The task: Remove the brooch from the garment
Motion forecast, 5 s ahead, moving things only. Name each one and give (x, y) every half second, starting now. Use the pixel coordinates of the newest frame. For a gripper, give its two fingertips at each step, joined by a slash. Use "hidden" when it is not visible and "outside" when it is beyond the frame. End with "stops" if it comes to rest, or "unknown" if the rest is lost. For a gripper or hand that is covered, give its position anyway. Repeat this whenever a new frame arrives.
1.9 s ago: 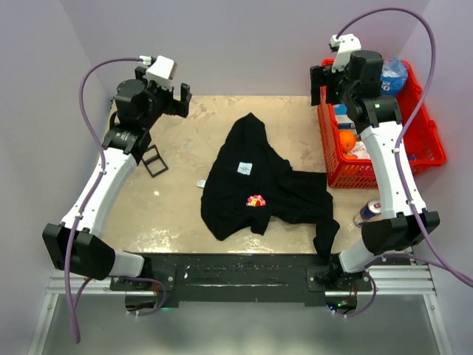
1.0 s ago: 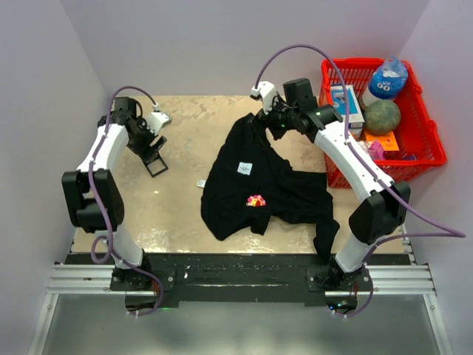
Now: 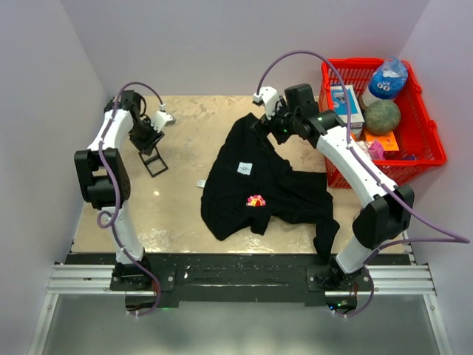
black frame display box: (154, 161) (149, 164) (131, 172) (112, 181) (104, 186) (104, 187) (105, 187) (106, 188) hidden (106, 188) (106, 188)
robot's left gripper: (145, 149)/(150, 154) (141, 153)/(143, 156) (109, 156)/(110, 159) (105, 167)/(105, 171) (98, 172)/(97, 176) (99, 174)/(98, 177) (100, 171)/(99, 180) (113, 126)/(112, 154) (181, 136)/(197, 143) (213, 151)/(225, 153) (222, 151)/(222, 151)
robot's right gripper: (258, 145)/(274, 127) (258, 145)/(274, 126) (259, 146)/(275, 128) (259, 147)/(275, 128) (260, 148)/(276, 129) (261, 148)/(277, 129) (262, 150)/(277, 131) (260, 151)/(275, 133) (278, 174)/(294, 156) (298, 176)/(310, 163) (298, 166)/(298, 166)

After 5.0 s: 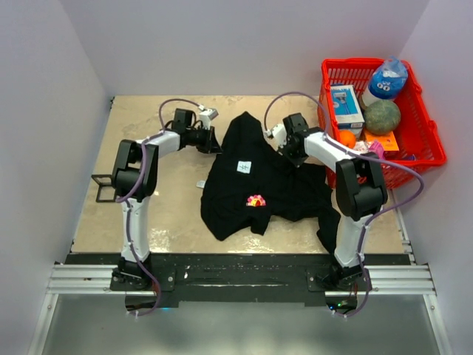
black T-shirt: (262, 183) (232, 156) (232, 158) (232, 159) (232, 159) (232, 159) (233, 157) (234, 155) (235, 135) (235, 97) (236, 60)
pink flower brooch: (256, 201) (218, 162) (218, 160) (218, 160) (218, 160) (218, 160) (218, 160) (218, 160) hidden hidden hidden
robot's left gripper: (222, 151)/(222, 151) (170, 111)/(171, 112) (157, 123)/(169, 130) (192, 200)/(192, 219) (226, 211)/(224, 228) (223, 216)/(223, 216) (198, 157)/(198, 157) (193, 163)/(193, 163) (183, 158)/(183, 158) (139, 53)/(140, 53) outside
robot's right gripper: (297, 163)/(297, 163) (292, 125)/(292, 125) (281, 134)/(294, 123) (301, 195)/(311, 179) (306, 202)/(312, 191) (307, 199)/(307, 198) (296, 164)/(302, 154) (303, 205)/(313, 188) (302, 192)/(302, 192) (305, 57)/(305, 57) (331, 20)/(331, 20)

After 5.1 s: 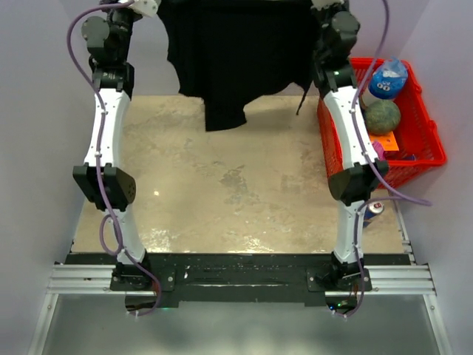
black T-shirt: (236, 49) (231, 55) (210, 77) (216, 38) (227, 125) (226, 161) (227, 165) stops
pink flower brooch: hidden hidden hidden hidden (202, 140) (212, 177) stops
robot's left gripper: outside outside outside outside (142, 130)/(142, 130) (159, 206)/(158, 216) (155, 172)/(157, 190) (199, 162)/(207, 171) (203, 169)/(211, 175) (207, 173)/(212, 176) (208, 174)/(208, 175)
robot's right gripper: outside (361, 1)/(361, 1) (316, 6)/(316, 6) (328, 15)/(328, 15) (310, 133)/(310, 133) (312, 182)/(313, 181) (299, 191)/(305, 173) (264, 165)/(265, 163) (266, 175)/(267, 174) (264, 173)/(266, 171) (234, 174)/(236, 173)

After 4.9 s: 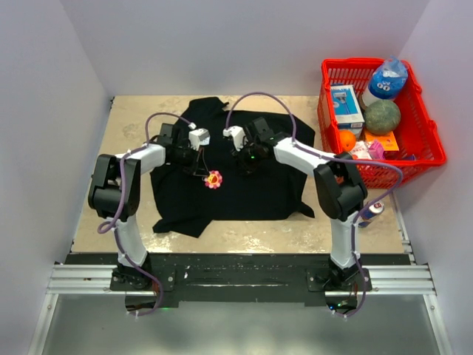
pink flower brooch: (213, 180) (210, 183) (207, 180) (203, 177) (195, 174) (193, 176) (193, 176) (196, 178) (200, 182) stops
robot's left gripper: (209, 174)/(209, 174) (205, 178)/(205, 178) (202, 179)/(202, 179) (195, 174)/(199, 174) (194, 174)/(198, 174) (182, 170)/(189, 170) (182, 172)/(190, 172) (193, 178)/(193, 178) (196, 181)/(196, 181) stops
robot's right gripper: (237, 173)/(239, 172) (218, 190)/(219, 188) (215, 186)/(216, 184) (208, 178)/(209, 177) (197, 174)/(198, 172) (195, 176)/(196, 174) (194, 175)/(196, 174) (216, 181)/(219, 178) (221, 176)/(225, 170) (203, 183)/(208, 173) (210, 185)/(214, 177)

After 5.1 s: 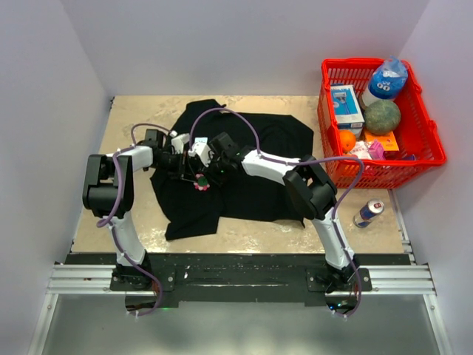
robot's left gripper: (197, 180)/(197, 180) (199, 170)/(199, 170) (198, 178)/(198, 178) (199, 183)/(199, 183) (201, 179)/(201, 179) (199, 183)/(199, 183) (192, 181)/(198, 182) (196, 169)/(204, 177) (200, 172)/(208, 182) (202, 169)/(207, 177) (203, 182)/(207, 187)

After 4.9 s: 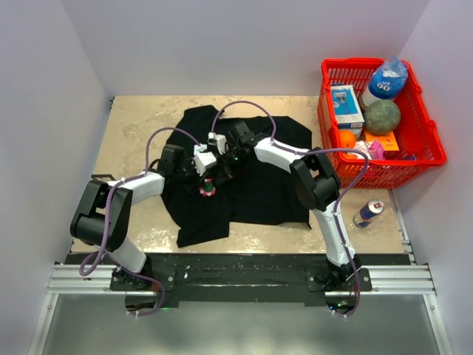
robot's left gripper: (203, 182)/(205, 185) (201, 182)/(208, 187) (196, 182)/(202, 184) (202, 183)/(206, 184) (205, 187)/(206, 187) (208, 181)/(209, 181) (206, 178)/(206, 178) (205, 180)/(205, 180) (205, 184)/(205, 184) (206, 192)/(206, 192) (204, 185)/(204, 185)

